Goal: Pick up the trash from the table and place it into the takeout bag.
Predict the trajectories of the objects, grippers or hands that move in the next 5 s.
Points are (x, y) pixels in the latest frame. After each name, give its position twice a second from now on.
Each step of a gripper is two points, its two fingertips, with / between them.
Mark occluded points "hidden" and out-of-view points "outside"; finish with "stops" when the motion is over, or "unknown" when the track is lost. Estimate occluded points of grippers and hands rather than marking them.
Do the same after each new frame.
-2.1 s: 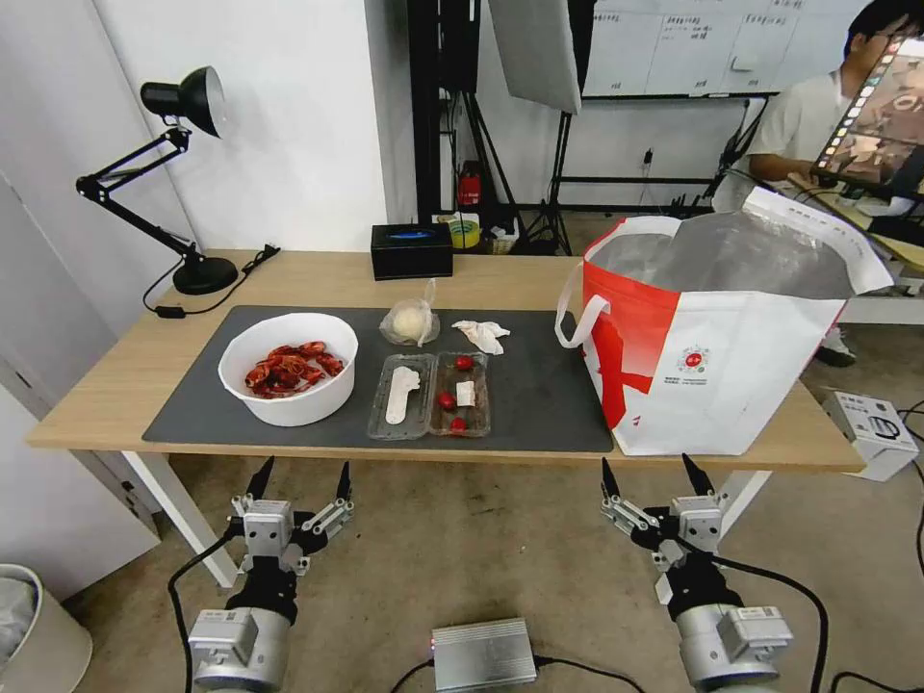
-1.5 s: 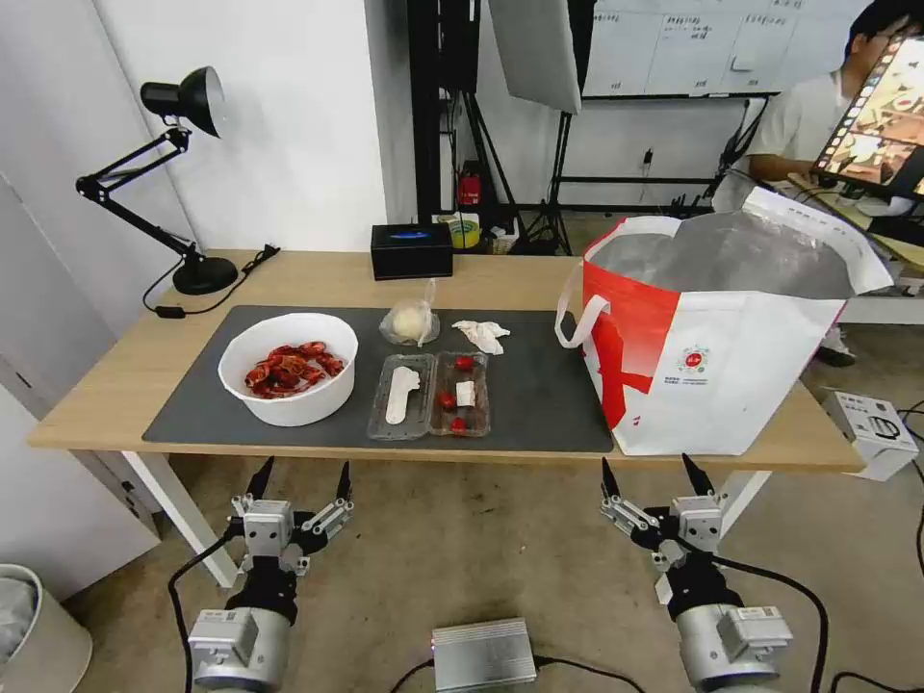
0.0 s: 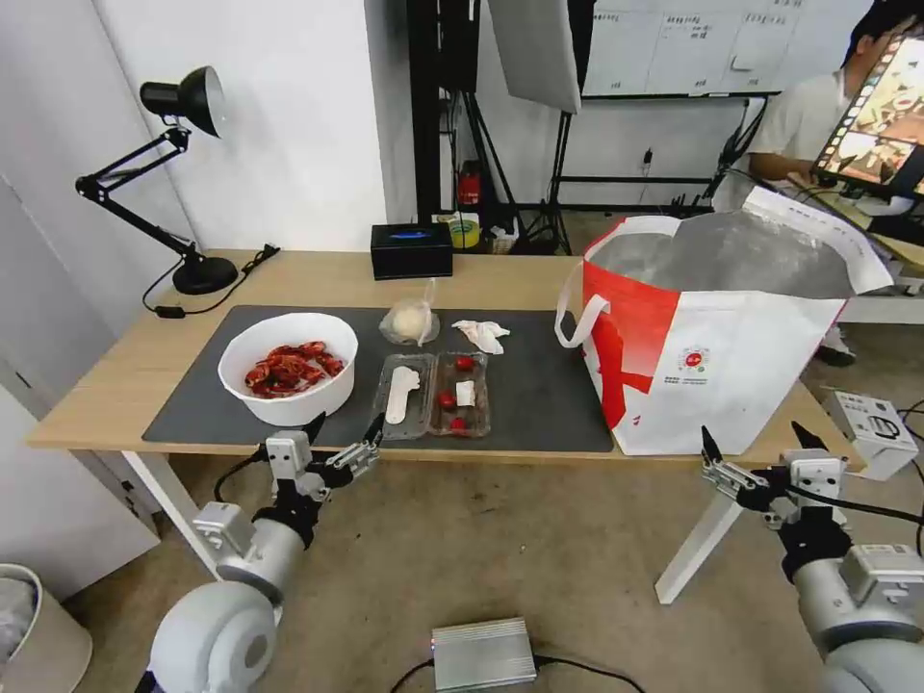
clear plastic clamshell box with tomatoes: (430, 396) (430, 396) (430, 396) (430, 396) (430, 396) (429, 396) (426, 396) (426, 390) (448, 386) (456, 391) (458, 391)
robot's left gripper: (321, 415)/(381, 415) (356, 413)/(403, 390) (376, 427)/(420, 394) (393, 436)/(432, 397) (393, 440)/(429, 399) (397, 445)/(433, 404) (395, 443)/(430, 403) (392, 424)/(429, 389) (406, 409)/(450, 384) (413, 395)/(468, 396) (416, 368)/(448, 380)
robot's right gripper: (796, 427)/(705, 430) (796, 425)/(705, 428) (793, 433)/(703, 435) (793, 434)/(704, 436) (798, 437)/(709, 438) (799, 440)/(710, 440) (798, 442)/(709, 442) (794, 445)/(706, 444) (793, 448)/(706, 447) (790, 449)/(703, 448) (744, 440)/(666, 437)

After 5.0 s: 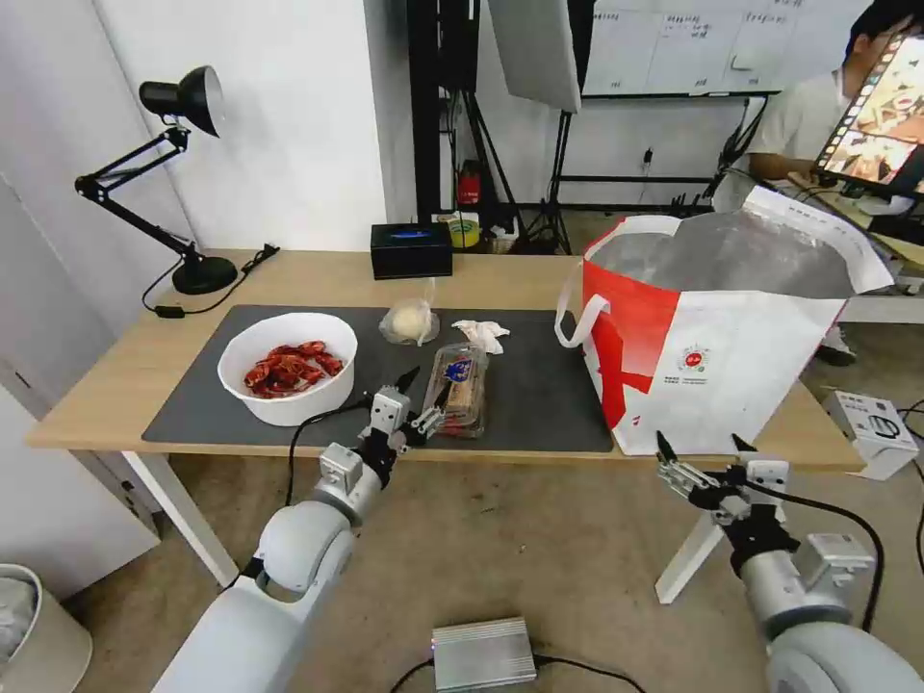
robot's left gripper: (416, 368)/(448, 380) (440, 383)/(441, 384) (459, 388)/(459, 388) (458, 390)/(458, 391) (464, 394)/(464, 395) stops
robot's right gripper: (744, 440)/(666, 437) (653, 418)/(596, 404) (585, 395)/(543, 371) (535, 382)/(498, 354) (517, 394)/(484, 362) (514, 392)/(481, 358) (506, 390)/(475, 355) (494, 395)/(463, 360) (487, 399)/(456, 364) (473, 393)/(456, 374) (467, 388)/(467, 388)

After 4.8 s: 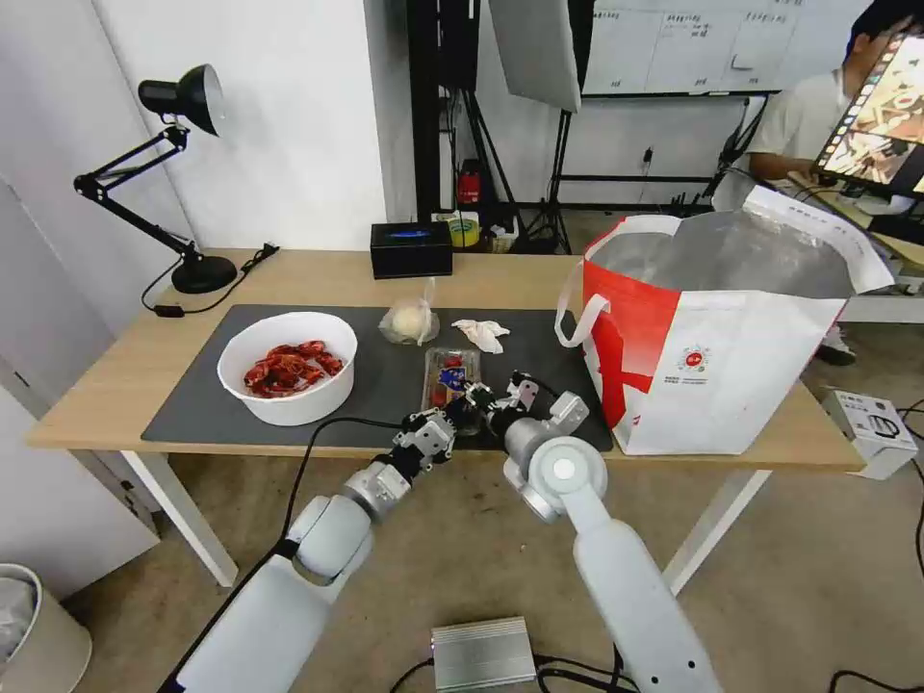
clear plastic clamshell box with tomatoes: (452, 391) (457, 390) (493, 375) (543, 341) (641, 254) (749, 188) (785, 218) (776, 244) (761, 263) (752, 274) hidden
robot's left gripper: (464, 397)/(467, 399) (437, 372)/(459, 390) (382, 358)/(438, 386) (370, 372)/(429, 396) (371, 382)/(429, 405) (373, 386)/(432, 410) (377, 385)/(435, 409) (374, 387)/(432, 410) (374, 389)/(431, 412) (371, 388)/(428, 410) (350, 384)/(410, 405)
robot's right gripper: (468, 391)/(462, 385) (471, 387)/(471, 386) (497, 359)/(496, 359) (552, 328)/(552, 328) (656, 245)/(656, 245) (777, 165)/(777, 164) (825, 197)/(825, 197) (803, 249)/(803, 248) (793, 255)/(792, 240) (793, 261)/(791, 212) (733, 226)/(699, 201)

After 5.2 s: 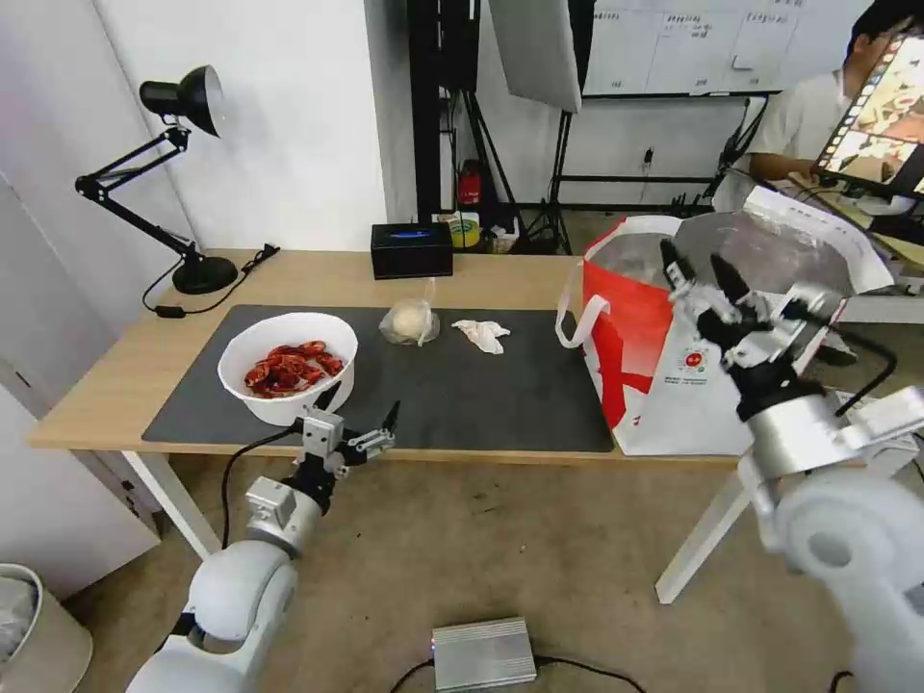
robot's left gripper: (337, 384)/(399, 403) (300, 386)/(364, 402) (272, 402)/(337, 415) (257, 412)/(323, 422) (261, 409)/(327, 420) (259, 410)/(325, 421) (262, 411)/(328, 421) (257, 416)/(323, 425) (252, 417)/(317, 425) (251, 420)/(316, 428) (258, 416)/(322, 424)
robot's right gripper: (714, 259)/(666, 246) (717, 325)/(647, 322) (721, 384)/(643, 385) (699, 415)/(623, 416) (697, 418)/(622, 419) (656, 404)/(585, 409) (579, 381)/(517, 394) (550, 326)/(494, 334) (516, 297)/(464, 301) (503, 296)/(453, 292) (508, 316)/(461, 310)

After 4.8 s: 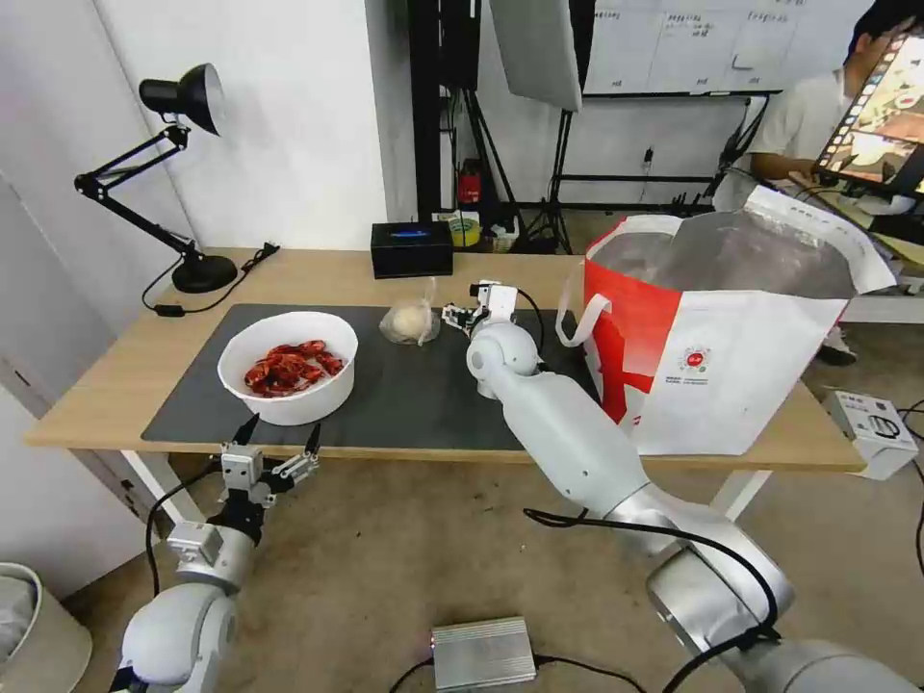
crumpled white tissue: hidden hidden hidden (486, 326) (478, 320) (477, 326) (537, 315) (636, 273) (767, 189) (775, 206) (751, 228)
robot's left gripper: (253, 417)/(318, 425) (266, 419)/(328, 427) (268, 422)/(330, 430) (268, 422)/(330, 430) (265, 418)/(328, 425) (264, 418)/(326, 425) (262, 417)/(324, 426) (281, 417)/(341, 427) (283, 414)/(343, 424) (279, 408)/(341, 417) (275, 408)/(337, 416)
robot's right gripper: (499, 310)/(451, 303) (514, 322)/(467, 316) (508, 331)/(472, 326) (493, 332)/(489, 331) (477, 312)/(476, 312) (479, 320)/(479, 320) (530, 334)/(529, 334) (637, 255)/(637, 255) (770, 192)/(769, 192) (777, 210)/(776, 210) (759, 230)/(759, 230)

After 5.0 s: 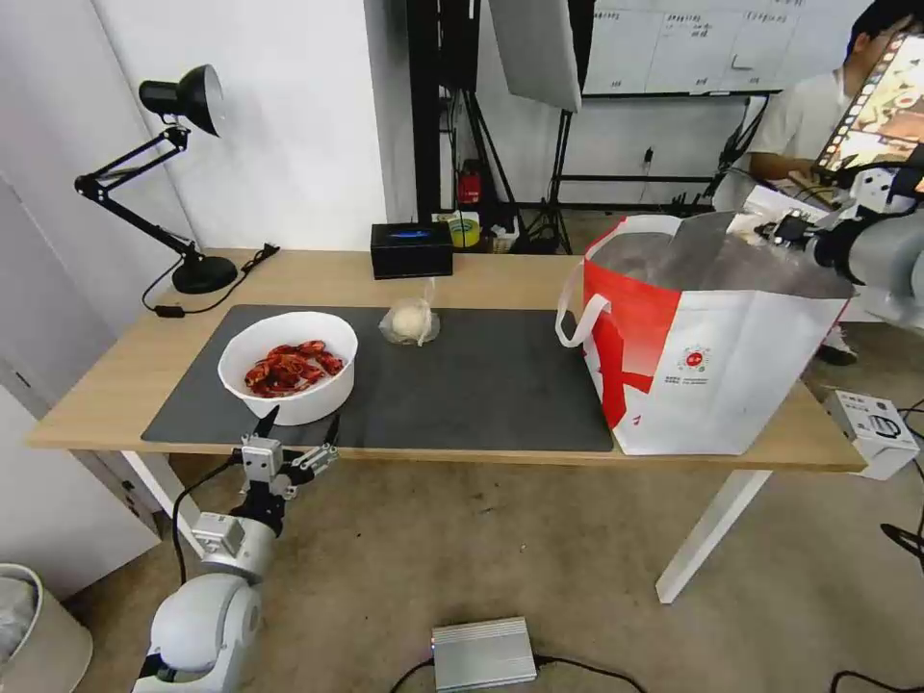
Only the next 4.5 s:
crumpled white tissue: (751, 228) (718, 268) hidden hidden hidden hidden hidden hidden hidden hidden
robot's left gripper: (275, 408)/(337, 416) (272, 403)/(335, 411) (269, 404)/(333, 413) (257, 405)/(322, 413) (251, 406)/(318, 414) (250, 407)/(317, 415) (256, 412)/(322, 421) (259, 414)/(325, 422) stops
robot's right gripper: (759, 230)/(759, 230) (729, 262)/(722, 259) (739, 265)/(701, 245) (741, 167)/(668, 171) (683, 205)/(604, 235) (672, 309)/(595, 329) (661, 393)/(587, 401) (629, 424)/(558, 432) (607, 440)/(537, 450) (603, 442)/(533, 453)

